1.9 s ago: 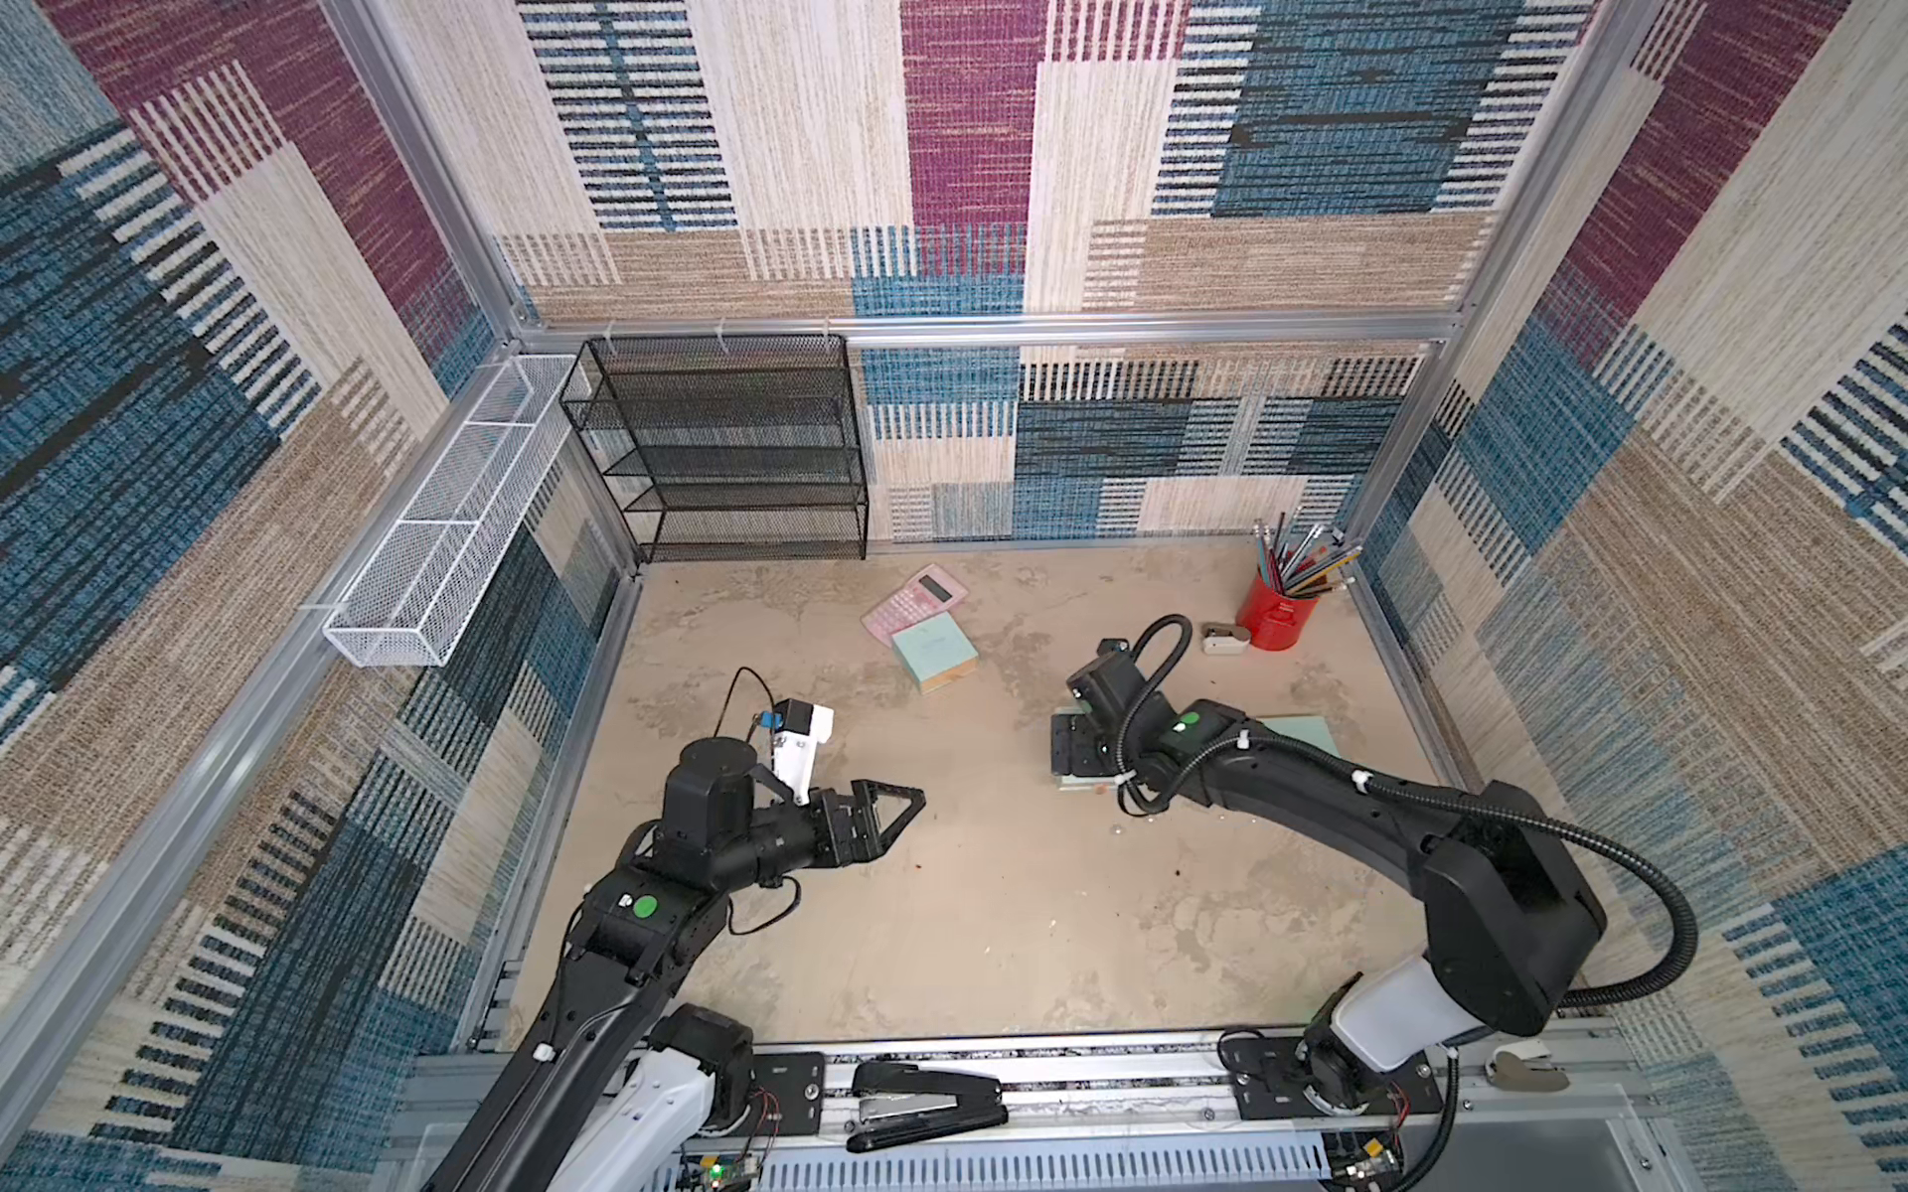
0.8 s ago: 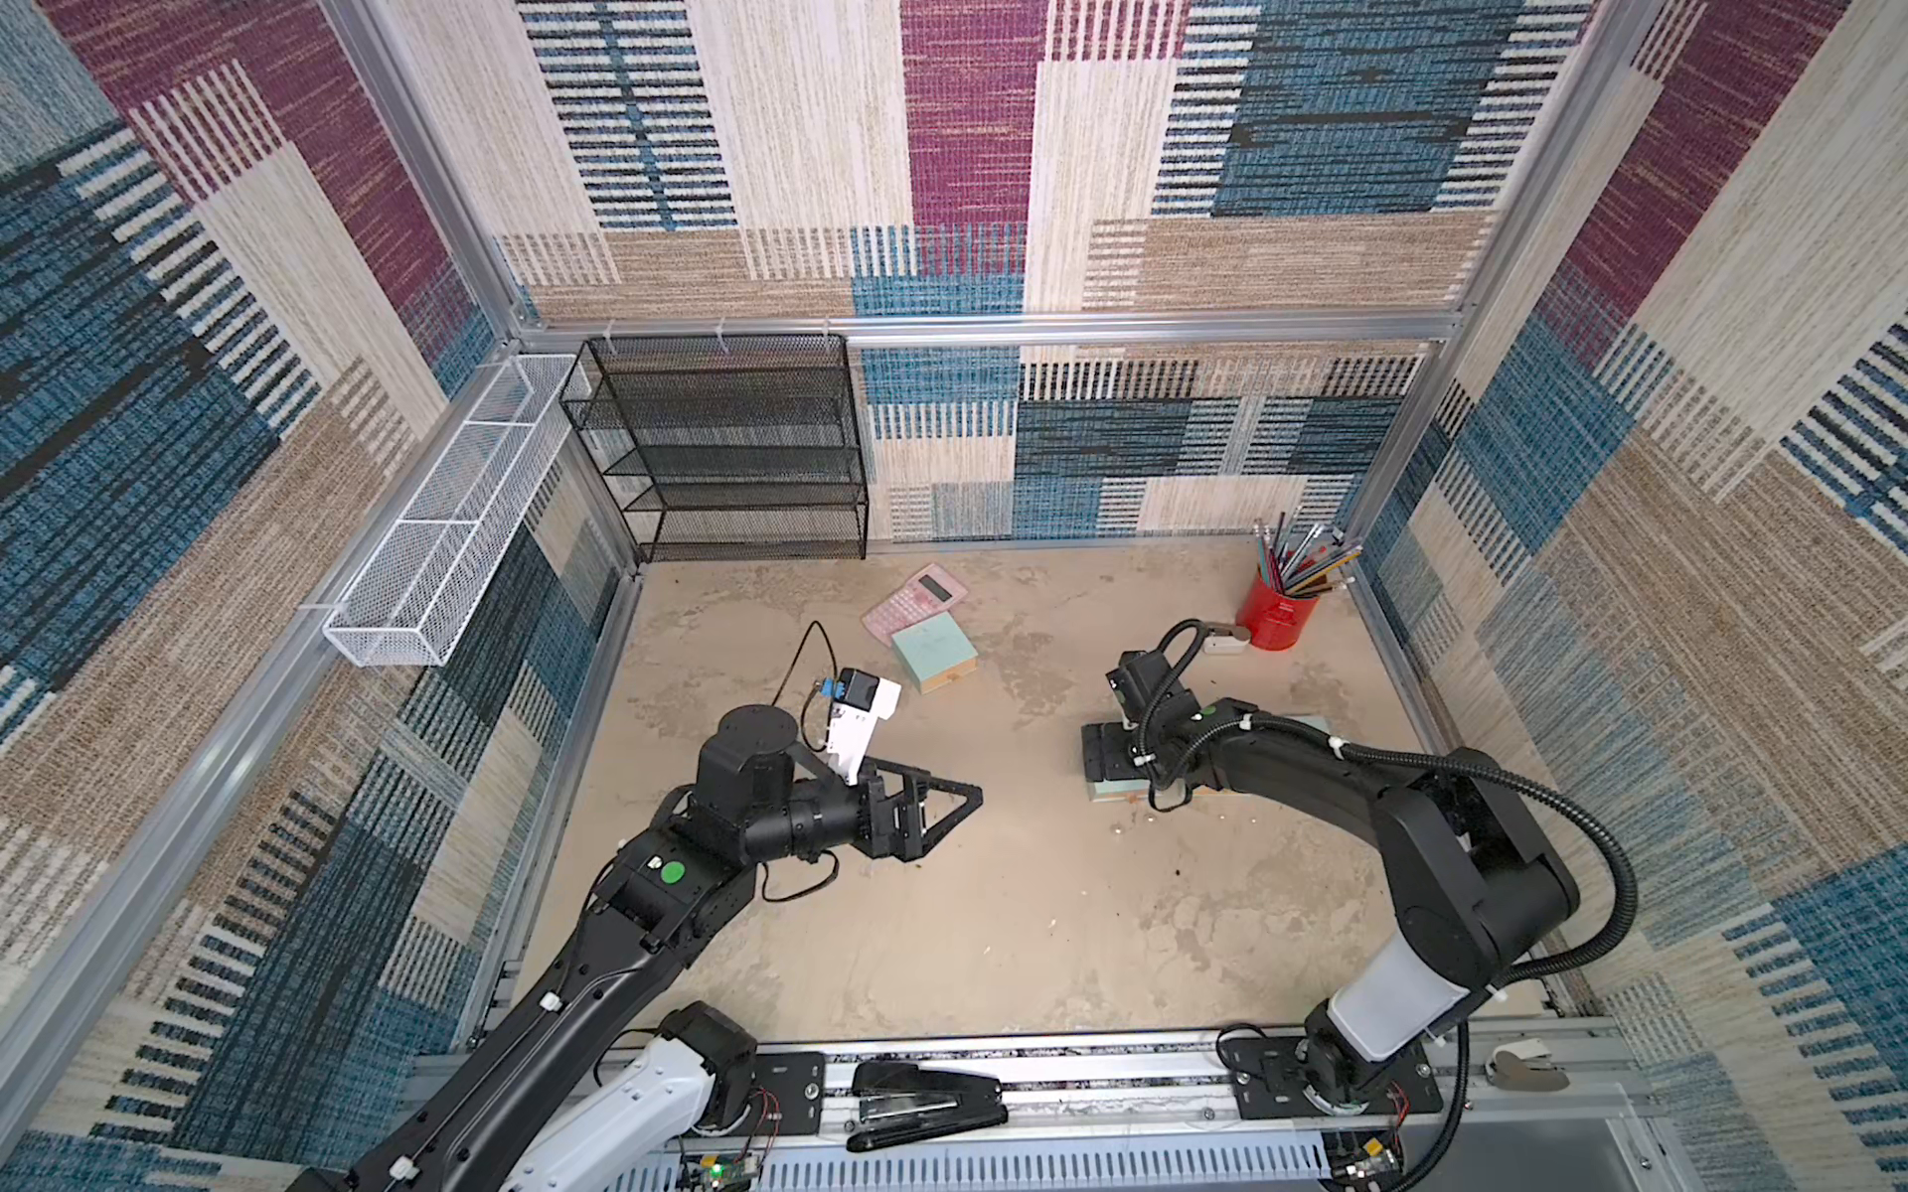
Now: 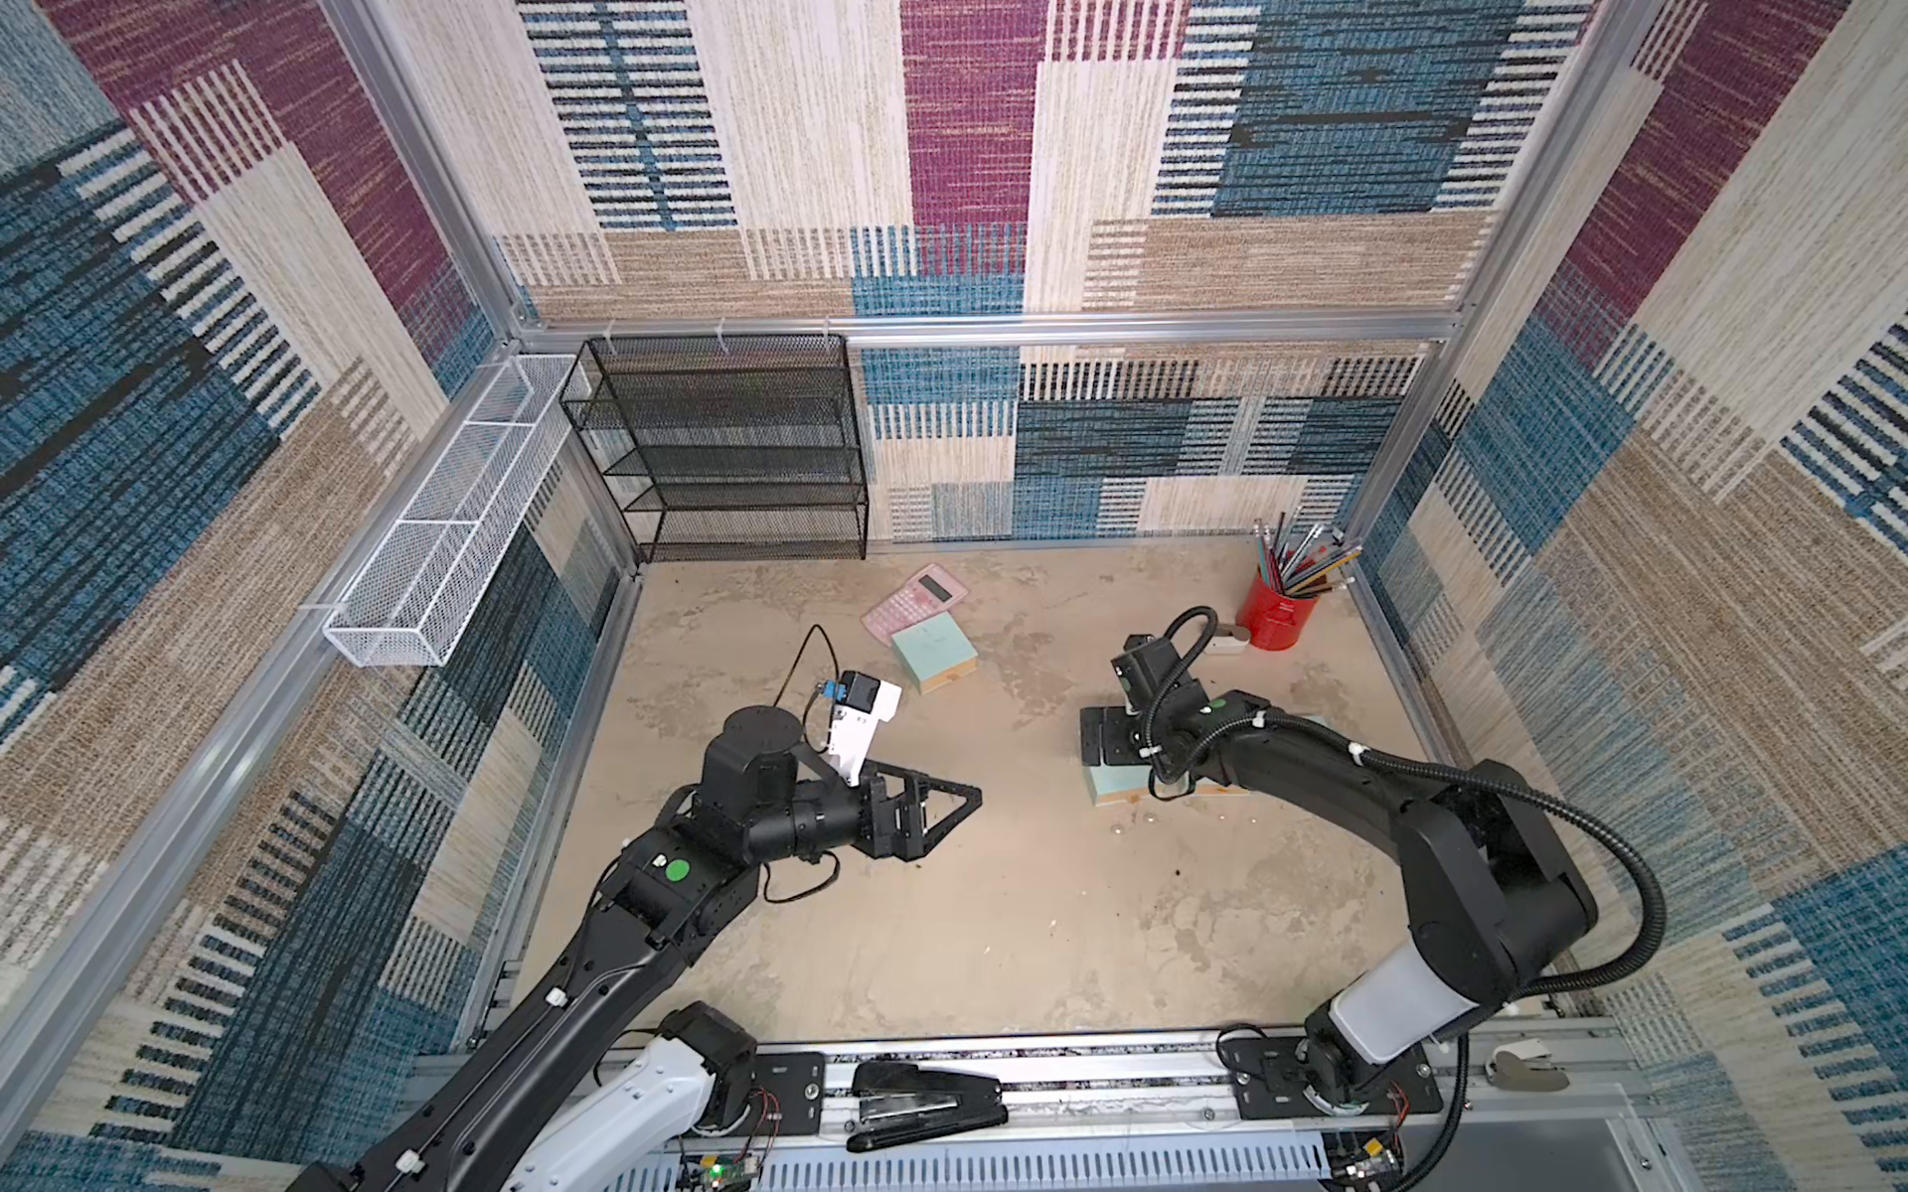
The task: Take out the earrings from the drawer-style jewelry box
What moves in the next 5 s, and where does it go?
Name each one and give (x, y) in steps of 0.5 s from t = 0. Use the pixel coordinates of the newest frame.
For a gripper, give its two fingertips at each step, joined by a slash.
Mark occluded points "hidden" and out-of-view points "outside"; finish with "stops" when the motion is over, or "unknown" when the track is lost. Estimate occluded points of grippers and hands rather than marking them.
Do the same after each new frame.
mint drawer-style jewelry box: (933, 650) (933, 650) (934, 650) (937, 651) (939, 653) (937, 679) (931, 735) (923, 787) (920, 803) stops
robot's left gripper: (929, 780)/(978, 796) (898, 771)/(957, 756) (879, 700)/(917, 669) (903, 665)/(932, 641) (896, 666)/(922, 642) (904, 668)/(926, 646) (903, 721)/(922, 698) (892, 785)/(913, 758) (842, 770)/(864, 742) (882, 885)/(898, 858) (897, 866)/(908, 847)
robot's right gripper: (1085, 735)/(1157, 734) (1054, 690)/(1121, 690) (982, 625)/(1025, 627) (950, 621)/(977, 622) (943, 633)/(968, 635) (939, 654)/(962, 654) (944, 736)/(967, 735) (939, 816)/(963, 814) (944, 790)/(975, 787) (910, 772)/(950, 760) (903, 782)/(940, 770)

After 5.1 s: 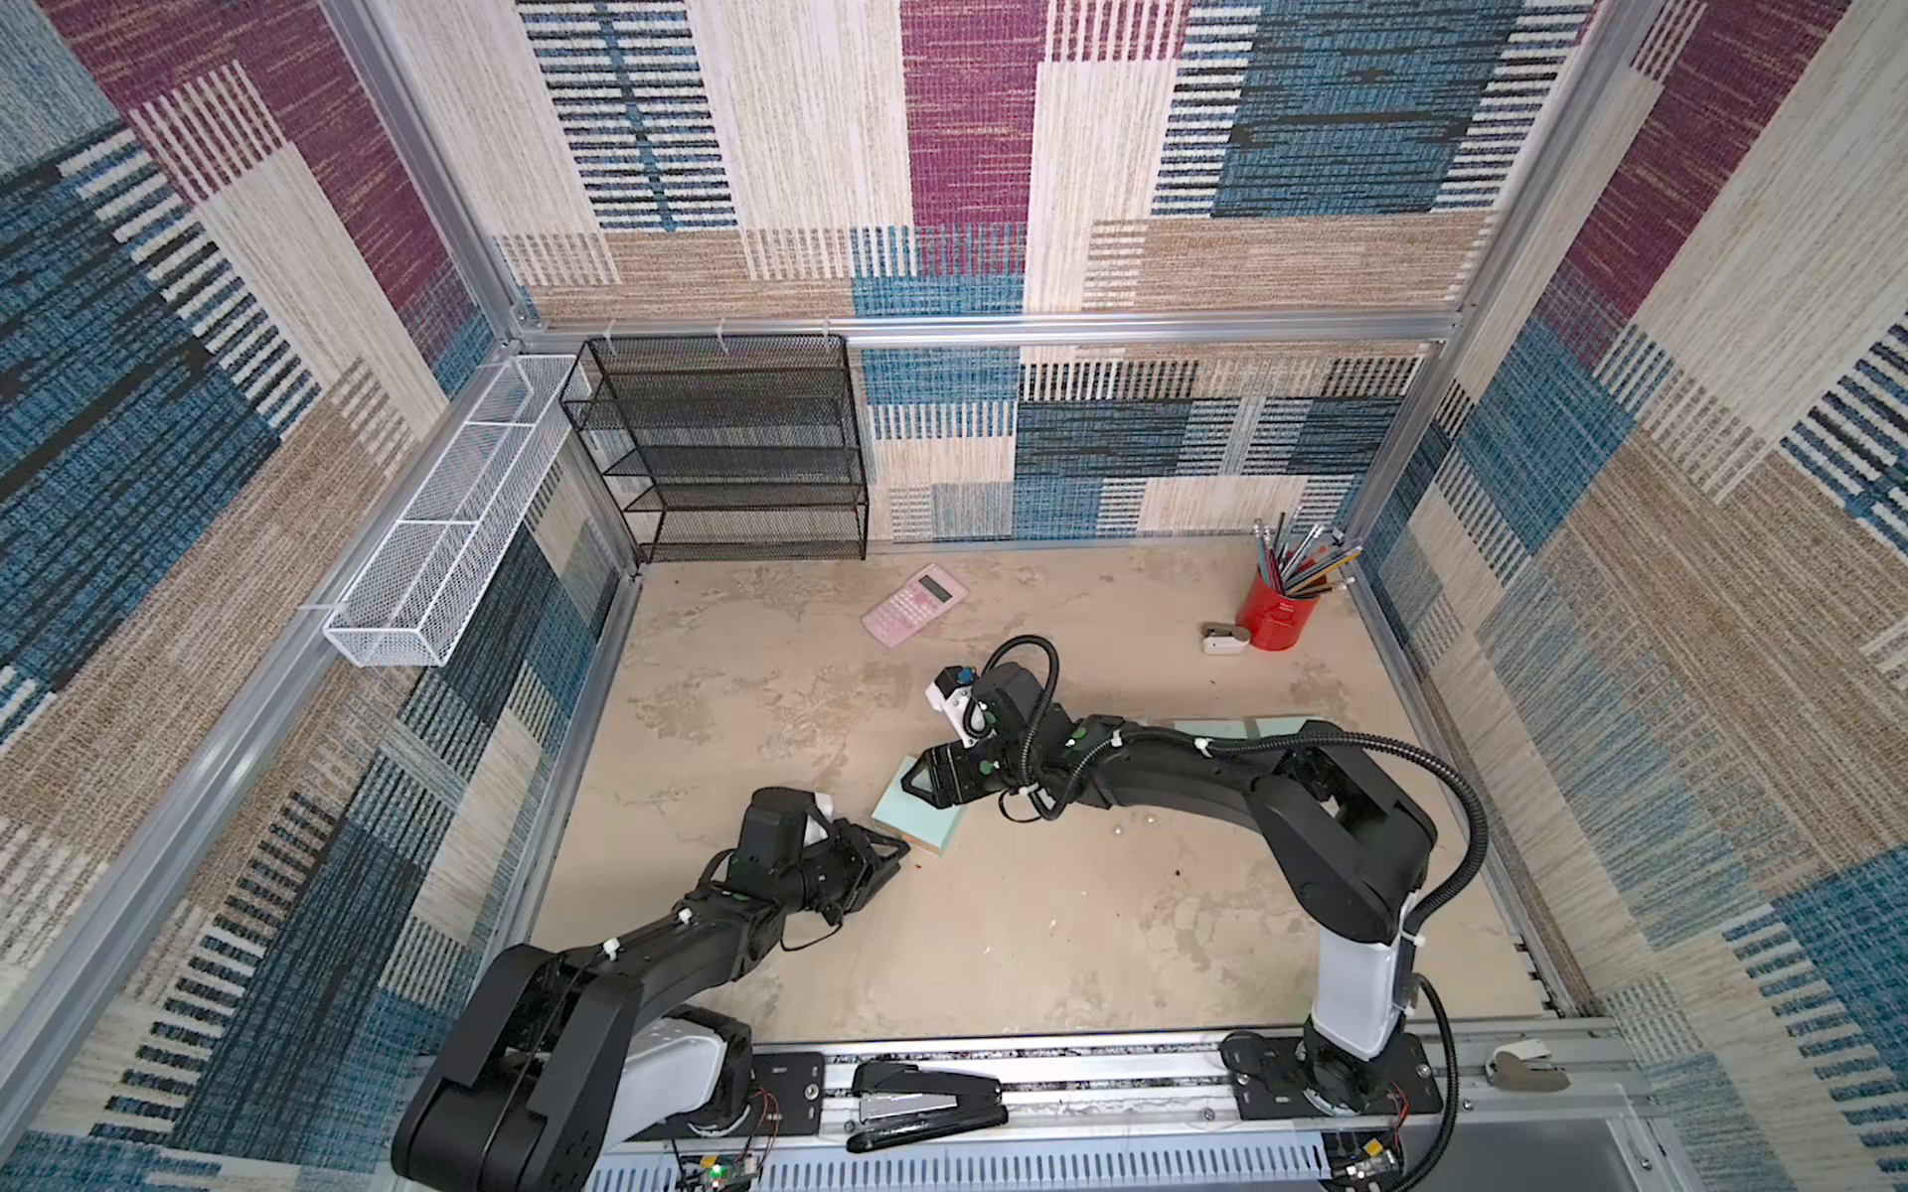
robot's left gripper: (898, 863)/(907, 846) (902, 853)/(908, 841) (904, 844)/(905, 842) (892, 861)/(893, 859) (874, 886)/(875, 884) (863, 899)/(874, 884) (835, 878)/(856, 858) (870, 844)/(895, 838) stops
robot's right gripper: (903, 784)/(939, 773) (903, 799)/(935, 789) (901, 803)/(927, 793) (896, 799)/(923, 790) (893, 797)/(920, 789) (895, 794)/(922, 786) (895, 741)/(929, 730) (1005, 758)/(1059, 731) (1042, 791)/(1091, 763) (1033, 812)/(1083, 792) (1028, 815)/(1078, 795)

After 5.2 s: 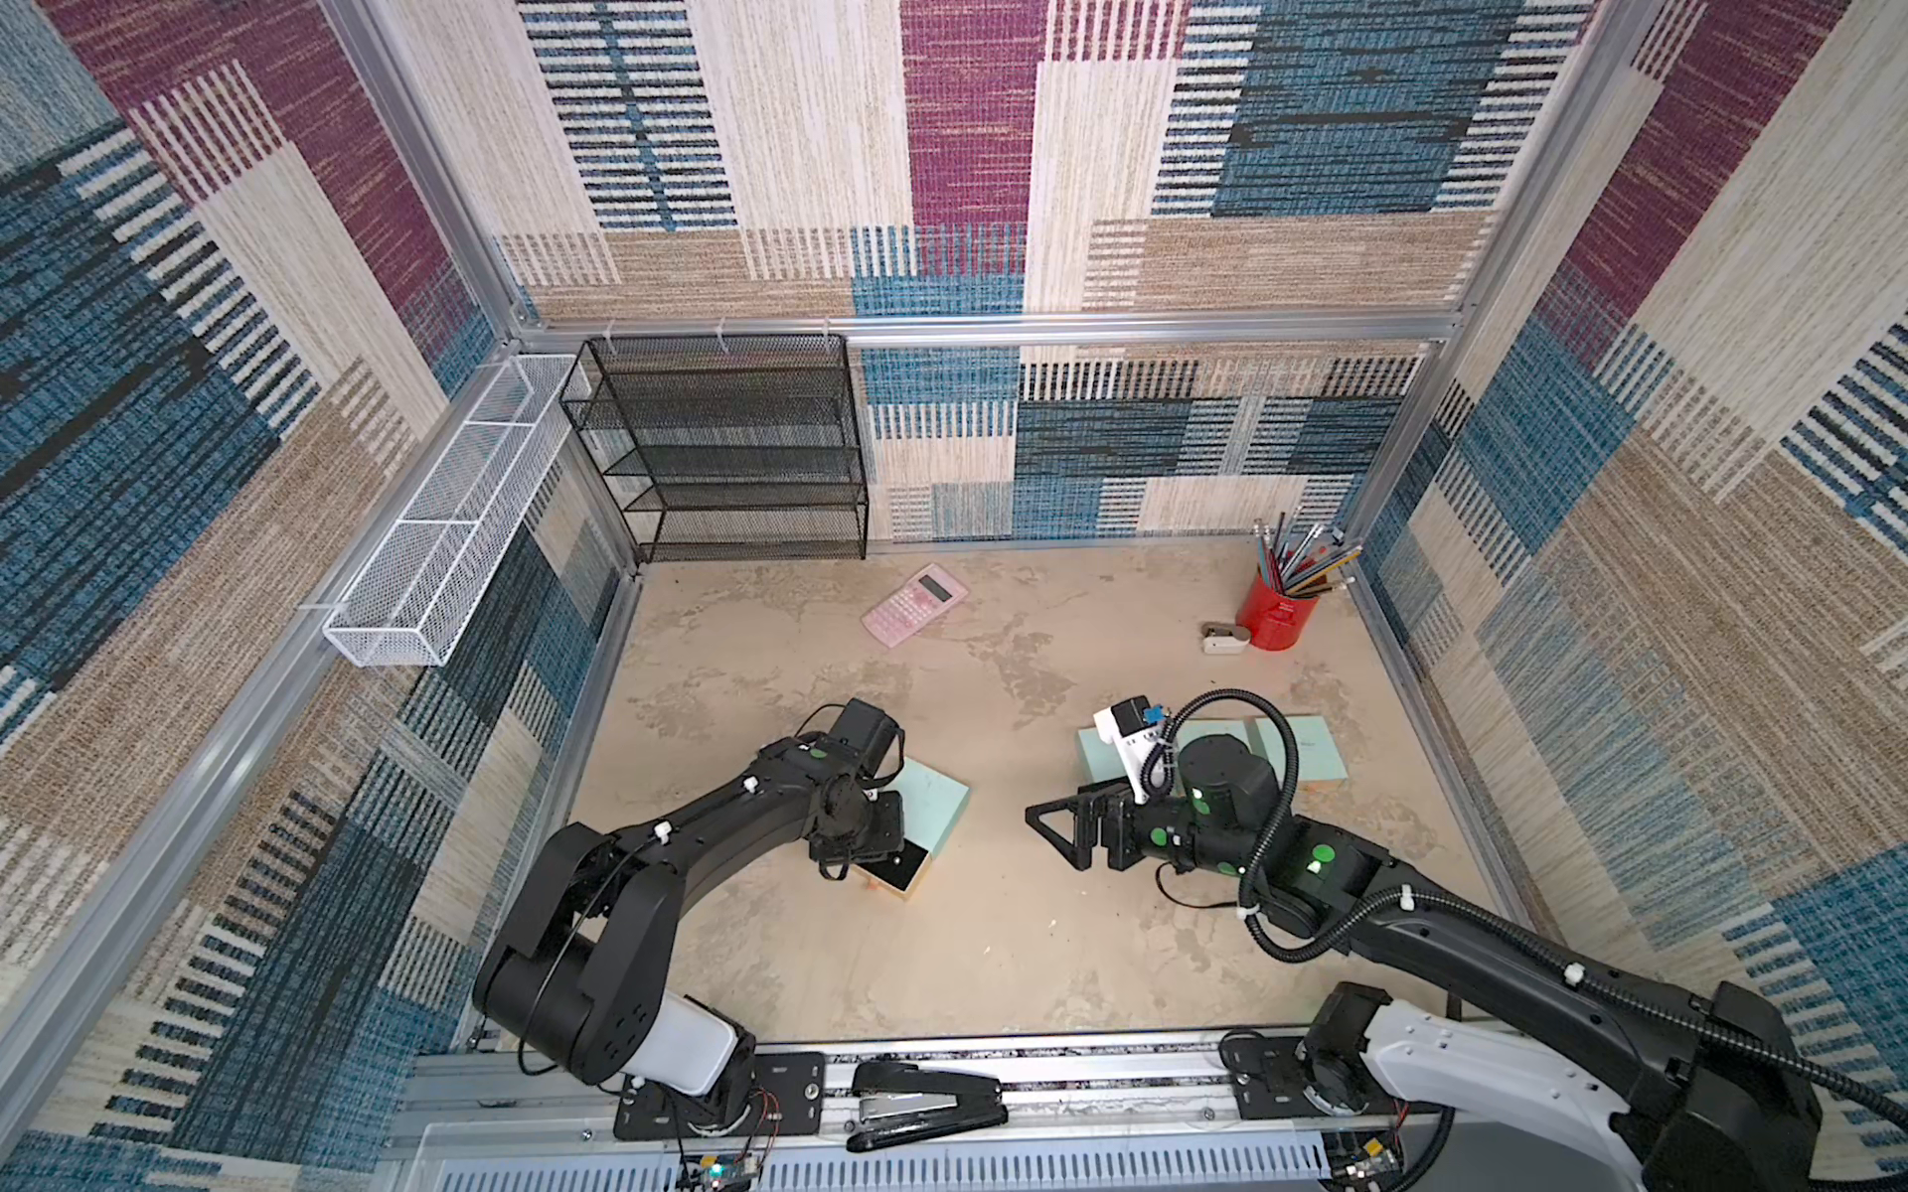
robot's left gripper: (877, 849)/(885, 848) (874, 846)/(881, 844) (907, 815)/(913, 814) (1030, 838)/(1036, 839) (1055, 835)/(1061, 835) (1058, 835)/(1065, 835) (1055, 834)/(1063, 834) (1053, 832)/(1065, 832) (1051, 830)/(1065, 830) (1030, 801)/(1049, 801) (889, 853)/(910, 852)
robot's right gripper: (1027, 815)/(1077, 796) (1023, 815)/(1073, 796) (1060, 753)/(1116, 752) (1106, 766)/(1156, 770) (1119, 803)/(1167, 809) (1115, 809)/(1164, 817) (1111, 811)/(1159, 819) (1110, 811)/(1157, 820) (1108, 812)/(1154, 820) (1106, 785)/(1155, 792) (1044, 802)/(1095, 797)

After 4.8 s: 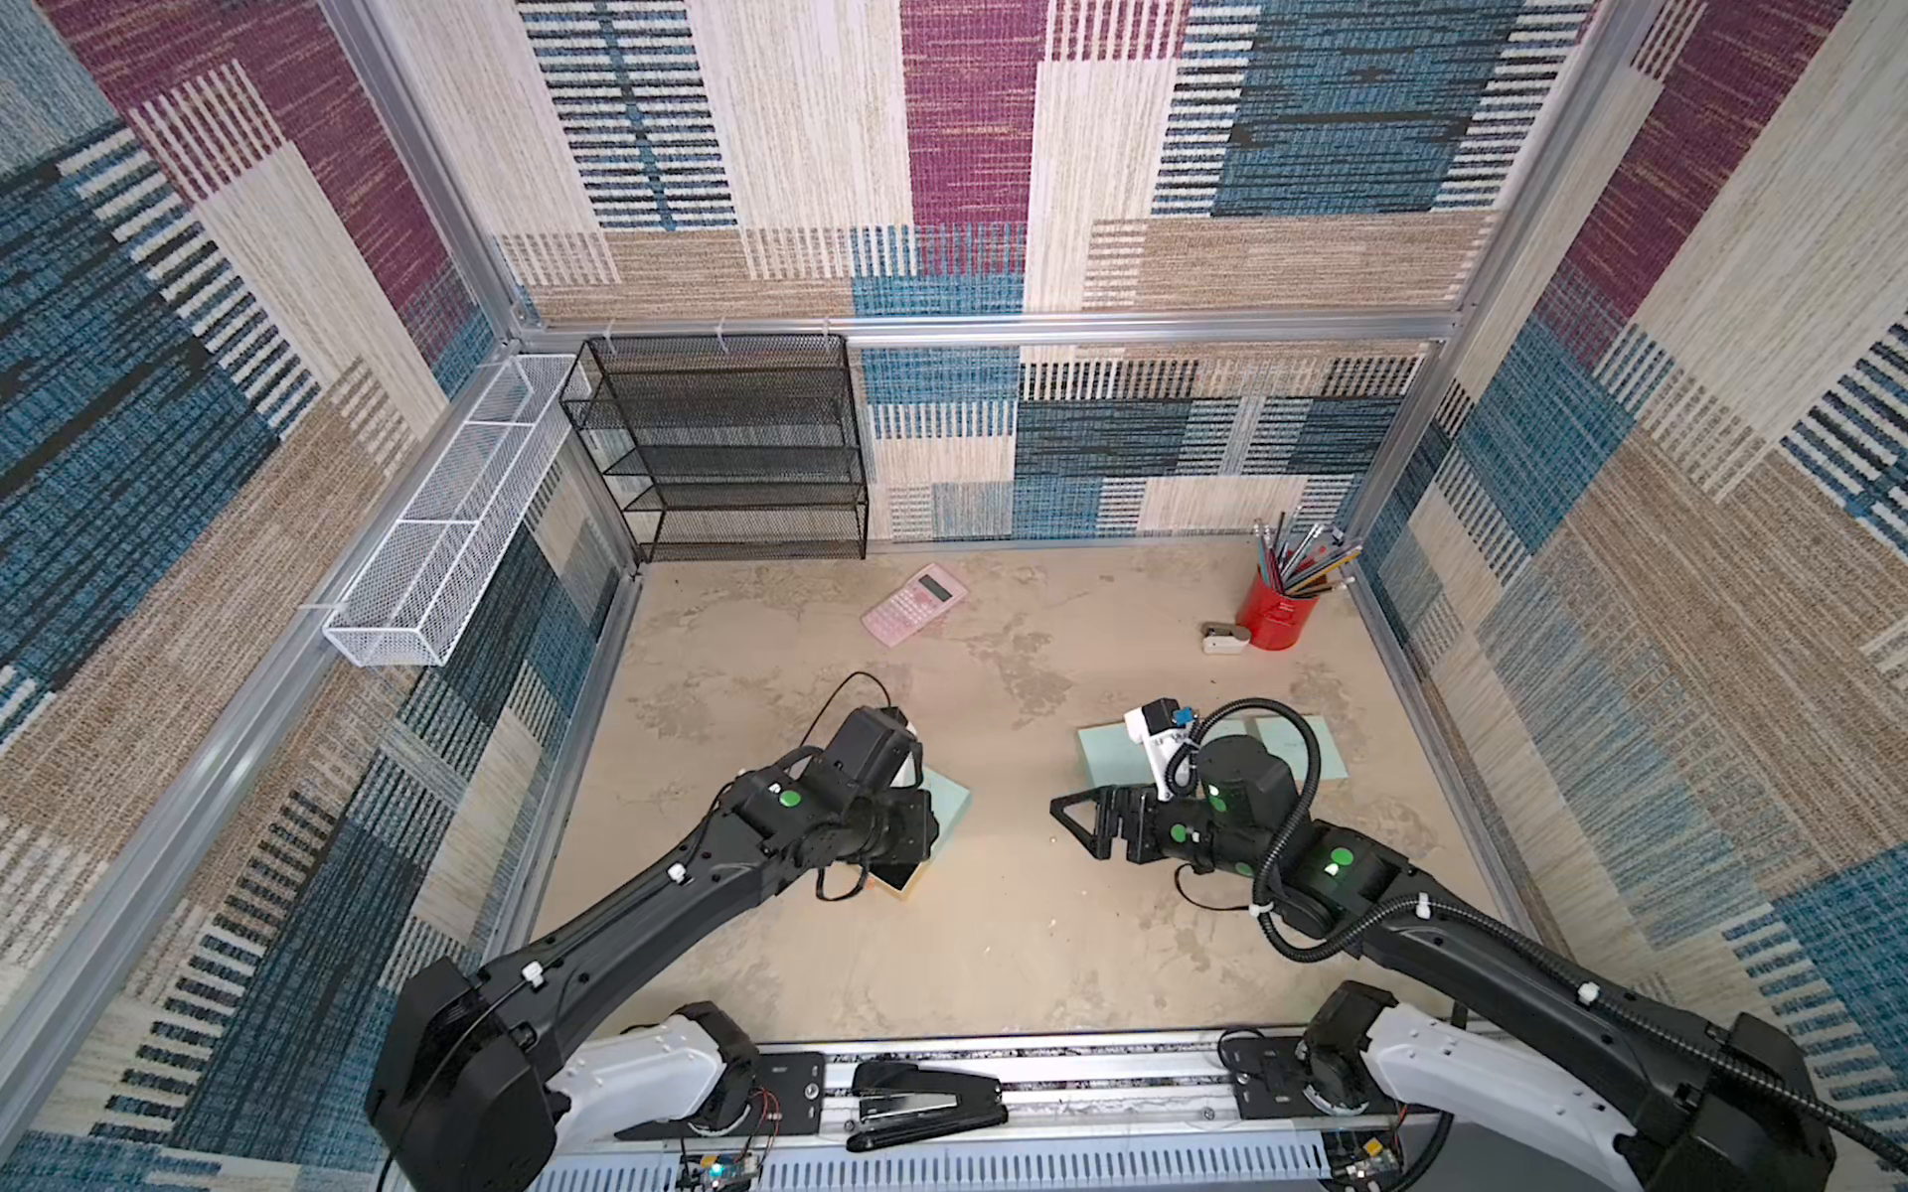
robot's left gripper: (914, 832)/(939, 831) (890, 865)/(908, 864) (890, 866)/(907, 865) (892, 865)/(902, 865) (893, 860)/(901, 860) (893, 857)/(901, 857) (931, 839)/(941, 839) (1007, 850)/(1015, 851) (1030, 851)/(1037, 851) stops
robot's right gripper: (1054, 805)/(1106, 800) (1047, 801)/(1096, 796) (1047, 808)/(1097, 805) (1049, 815)/(1099, 813) (1049, 814)/(1097, 813) (1047, 814)/(1094, 812) (1043, 796)/(1090, 793) (1077, 786)/(1126, 785) (1105, 783)/(1156, 784) stops

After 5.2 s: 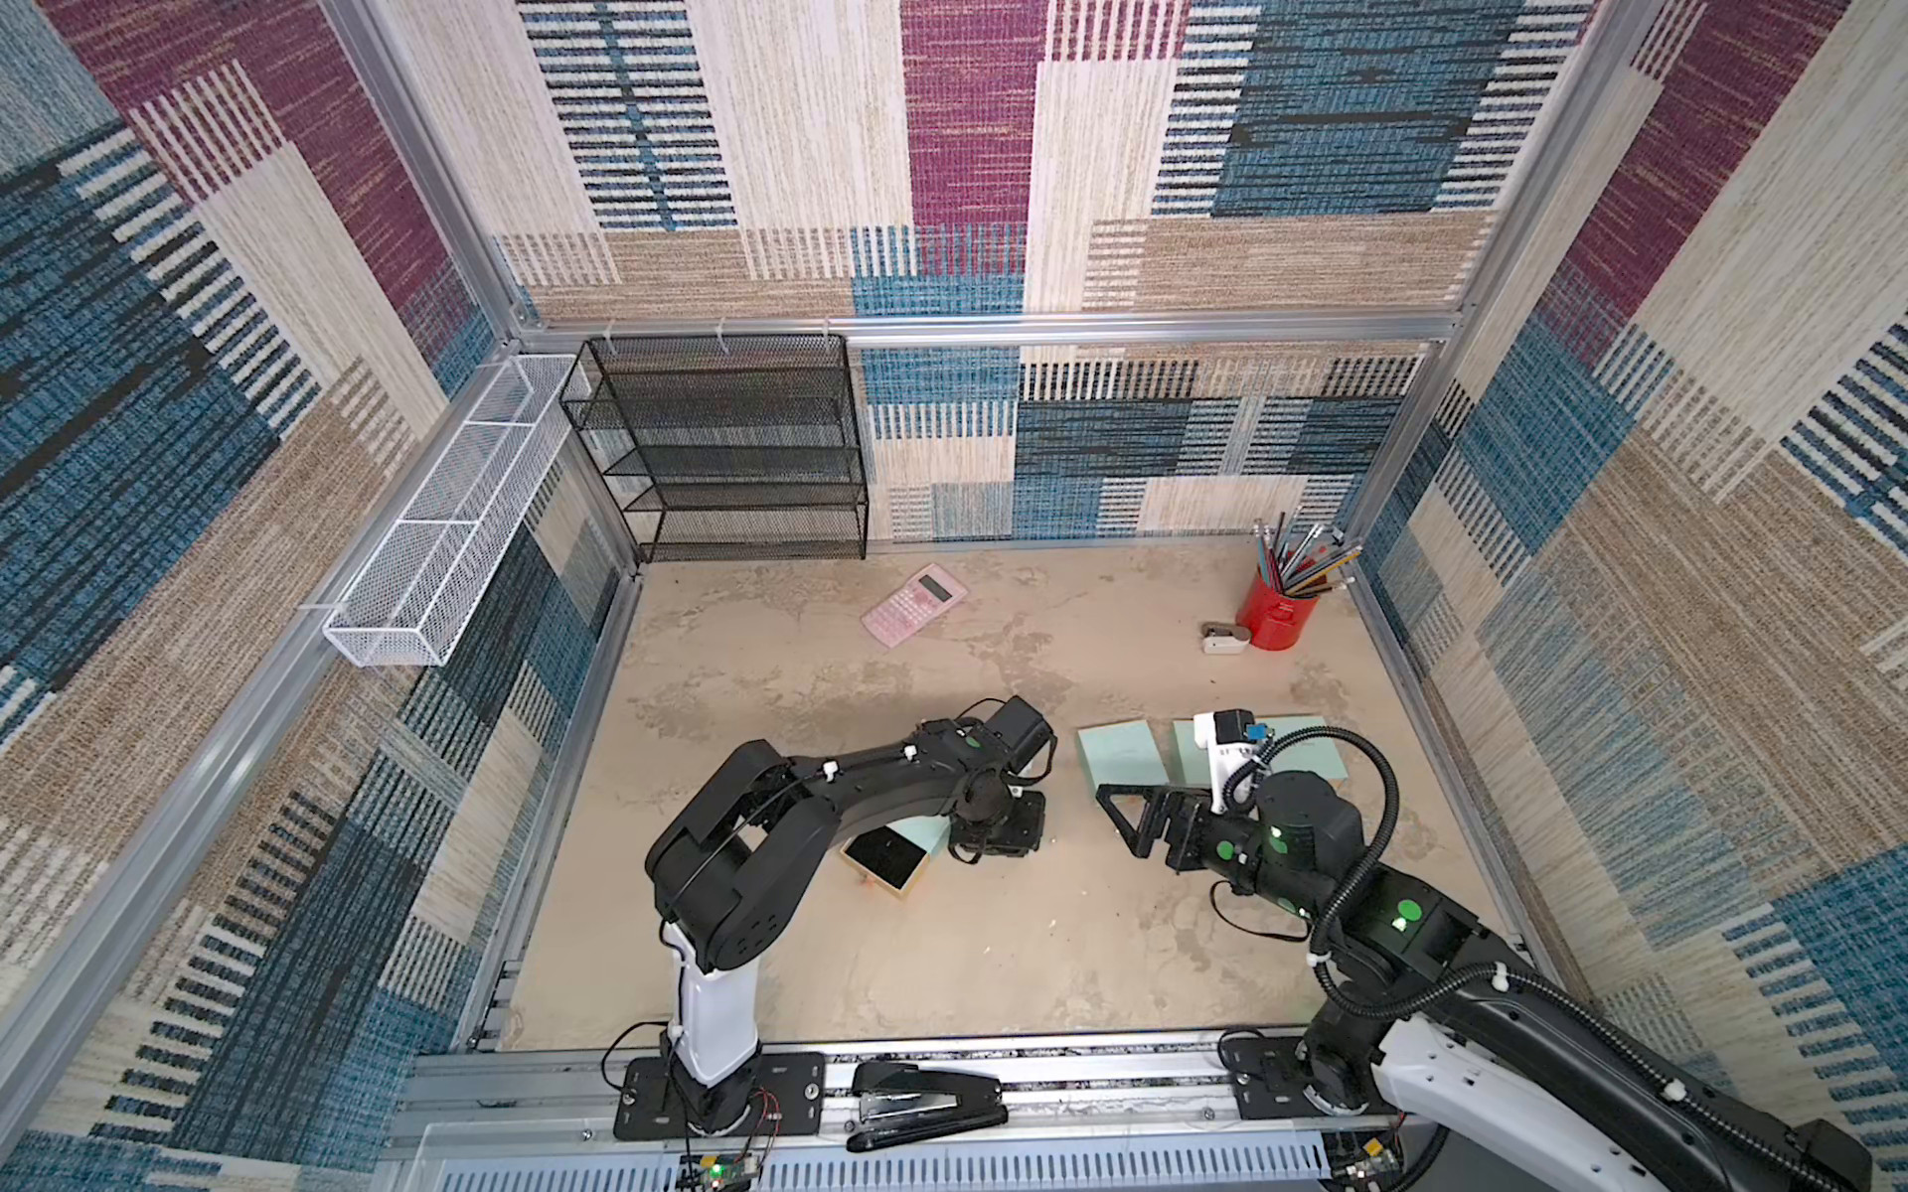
robot's left gripper: (1018, 849)/(1029, 850) (1017, 841)/(1032, 842) (973, 823)/(996, 821) (845, 838)/(911, 811) (855, 881)/(885, 824) (858, 885)/(884, 827) (866, 869)/(889, 813) (884, 849)/(908, 796) (852, 826)/(885, 779) (845, 819)/(902, 783) (857, 817)/(913, 783)
robot's right gripper: (1099, 792)/(1152, 794) (1097, 793)/(1150, 795) (1086, 783)/(1141, 784) (1006, 751)/(1061, 744) (950, 741)/(998, 735) (923, 757)/(966, 754) (907, 775)/(947, 773) (884, 781)/(921, 778) (914, 743)/(961, 739) (918, 840)/(969, 838) (885, 816)/(935, 811)

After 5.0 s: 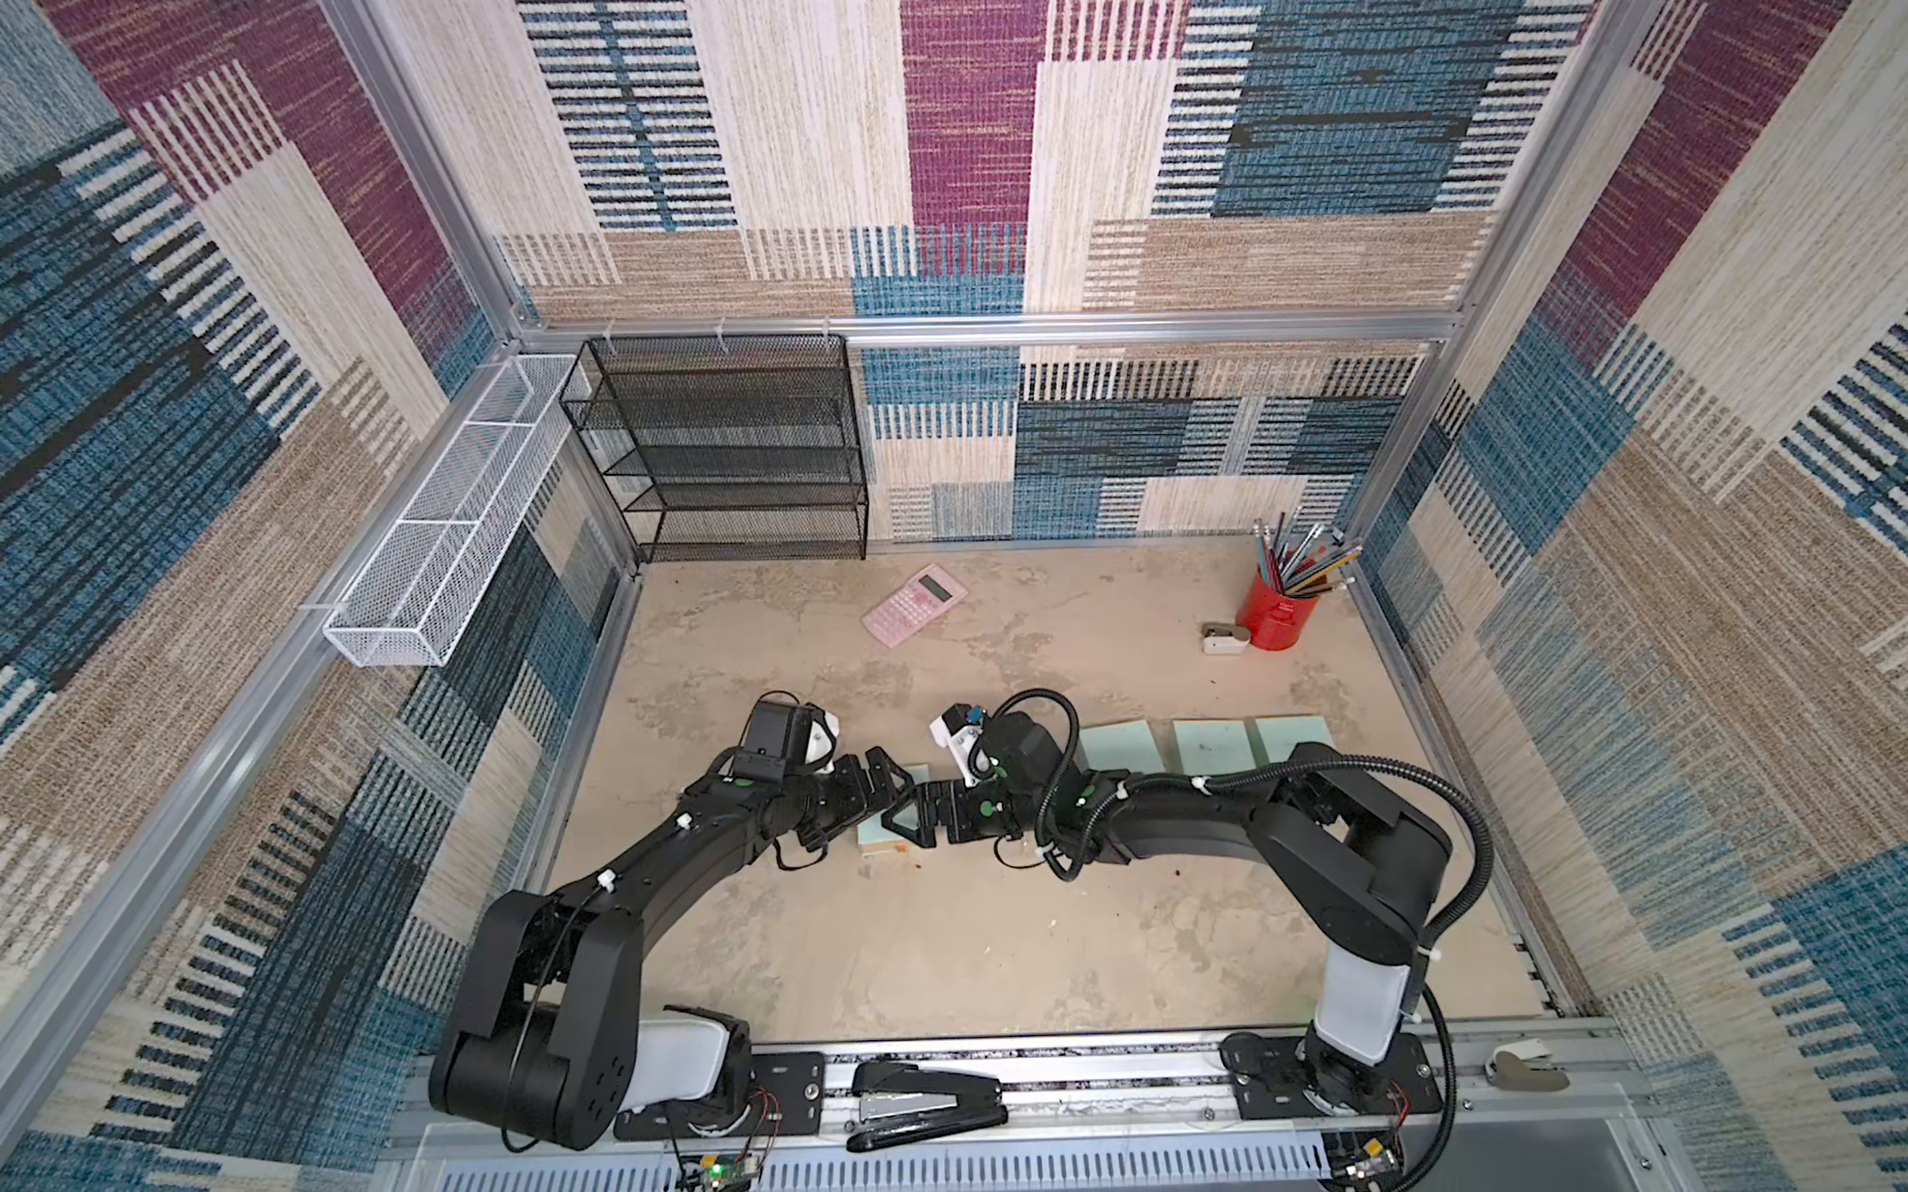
mint drawer-style jewelry box: (894, 808) (894, 808) (894, 808) (896, 808) (898, 807) (903, 802) (939, 790) (1002, 769) (1024, 769) stops
robot's left gripper: (857, 817)/(913, 783) (853, 815)/(920, 790) (861, 820)/(936, 805) (854, 827)/(931, 814) (860, 834)/(936, 821) (871, 822)/(937, 809) (906, 804)/(973, 792) (971, 781)/(1038, 772) (992, 788)/(1064, 780) (988, 781)/(1063, 768) (957, 756)/(1004, 739)
robot's right gripper: (885, 816)/(935, 811) (940, 790)/(988, 782) (1031, 786)/(1079, 778) (1040, 801)/(1089, 792) (1044, 806)/(1093, 797) (1051, 800)/(1100, 792) (1076, 785)/(1126, 777) (1084, 789)/(1135, 783) (1090, 797)/(1141, 791) (1087, 795)/(1140, 791) (1060, 781)/(1088, 778)

